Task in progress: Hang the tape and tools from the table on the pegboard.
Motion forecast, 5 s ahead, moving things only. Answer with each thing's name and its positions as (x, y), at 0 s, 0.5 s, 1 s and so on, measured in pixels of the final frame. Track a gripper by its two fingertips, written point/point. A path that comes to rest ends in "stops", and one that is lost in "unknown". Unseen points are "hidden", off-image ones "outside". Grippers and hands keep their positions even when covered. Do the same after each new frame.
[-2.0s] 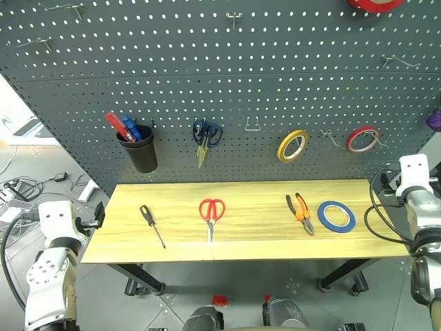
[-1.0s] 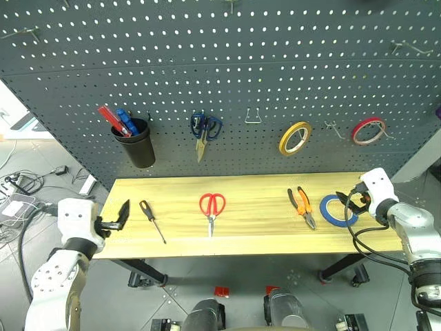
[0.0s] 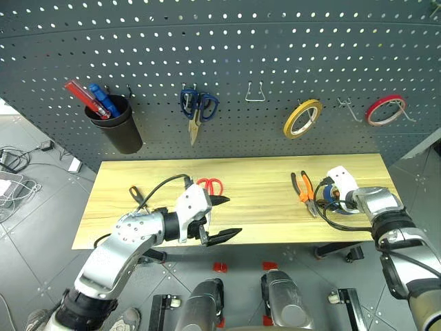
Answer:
blue tape roll: (342, 198) (339, 194) (346, 141) (332, 115) (320, 108) (318, 102) (316, 101) (312, 102) (314, 105) (321, 103) (327, 102)
orange and black pliers: (305, 194) (304, 194) (296, 188) (297, 188) (290, 183) (287, 183) (283, 181) (283, 180) (241, 131) (218, 46) (219, 42)
red-handled scissors: (209, 197) (209, 197) (201, 201) (201, 200) (195, 198) (193, 198) (191, 199) (189, 199) (191, 198) (191, 196) (193, 194)
black and orange screwdriver: (143, 205) (143, 205) (132, 210) (131, 210) (127, 211) (124, 213) (121, 215) (120, 216) (125, 214) (124, 212) (126, 209)
left gripper: (243, 229)/(230, 199) (252, 230)/(242, 199) (260, 200)/(247, 167) (260, 192)/(246, 161) (204, 237)/(196, 208) (209, 235)/(201, 205) (214, 230)/(207, 200) (214, 222)/(203, 194) (189, 188)/(165, 168) (199, 158)/(172, 140) (204, 151)/(175, 134)
right gripper: (327, 200)/(338, 192) (327, 198)/(333, 194) (321, 159)/(327, 154) (311, 133)/(319, 128) (302, 168)/(329, 159) (286, 174)/(307, 169) (278, 181)/(293, 177) (280, 179)/(289, 177) (236, 140)/(249, 134) (209, 55)/(226, 49) (212, 56)/(231, 45)

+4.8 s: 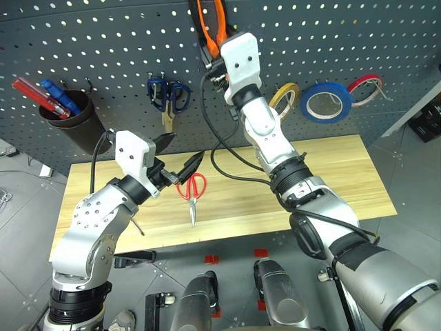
blue tape roll: (326, 103) (329, 102) (333, 104) (333, 104) (333, 104) (334, 104) (336, 104) (338, 104) (337, 103) (335, 102) (332, 101)
orange and black pliers: (213, 34) (227, 55) (243, 66) (244, 65) (244, 65) (244, 64) (245, 64) (246, 63) (244, 63) (241, 63) (238, 63)
red-handled scissors: (192, 195) (194, 193) (198, 192) (198, 192) (198, 192) (192, 184) (181, 172) (170, 160) (173, 122) (173, 105) (169, 110)
black and orange screwdriver: (125, 210) (127, 207) (128, 202) (128, 201) (129, 201) (128, 200) (129, 200) (129, 200) (128, 201) (126, 202) (124, 203)
left gripper: (205, 151)/(176, 133) (203, 150)/(173, 134) (193, 159)/(163, 151) (199, 179)/(174, 174) (204, 198)/(185, 197) (195, 196)/(182, 196) (181, 186)/(172, 186) (167, 175)/(161, 175) (167, 141)/(161, 140) (173, 127)/(161, 125) (164, 158)/(141, 155)
right gripper: (205, 46)/(225, 36) (223, 72)/(241, 59) (230, 106)/(261, 95) (221, 154)/(243, 135) (213, 203)/(225, 175) (222, 203)/(235, 171) (233, 183)/(247, 148) (243, 163)/(260, 126) (238, 143)/(258, 105) (232, 133)/(253, 94) (216, 153)/(234, 116)

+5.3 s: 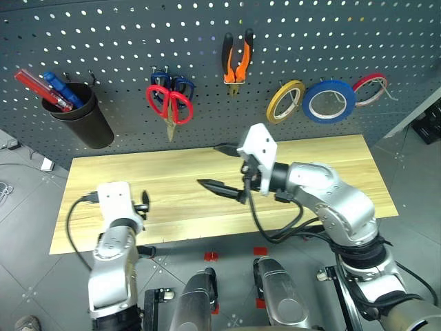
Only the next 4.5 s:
blue tape roll: (329, 101) (337, 98) (338, 95) (338, 93) (338, 94) (326, 97) (314, 100) (305, 101) (303, 105) (301, 110)
orange and black pliers: (236, 63) (244, 54) (243, 51) (242, 47) (241, 49) (230, 57) (219, 65) (212, 70) (212, 74) (212, 83)
red-handled scissors: (170, 110) (173, 101) (169, 99) (167, 97) (168, 99) (161, 105) (153, 112) (148, 116) (148, 119) (151, 126)
black and orange screwdriver: (122, 204) (123, 199) (111, 197) (98, 194) (81, 151) (57, 100) (32, 48) (20, 50) (55, 105) (54, 110)
left gripper: (145, 190)/(116, 192) (123, 190)/(105, 198) (112, 186)/(99, 192) (101, 182)/(90, 185) (86, 138)/(73, 139) (61, 83)/(47, 85) (37, 29)/(22, 30) (23, 30)/(8, 32) (10, 27)/(0, 45) (54, 33)/(0, 52)
right gripper: (197, 181)/(213, 148) (164, 181)/(182, 146) (166, 175)/(182, 136) (168, 168)/(183, 124) (166, 155)/(180, 107) (168, 135)/(185, 90) (170, 115)/(189, 72) (167, 110)/(187, 69) (166, 109)/(186, 68) (179, 106)/(201, 69)

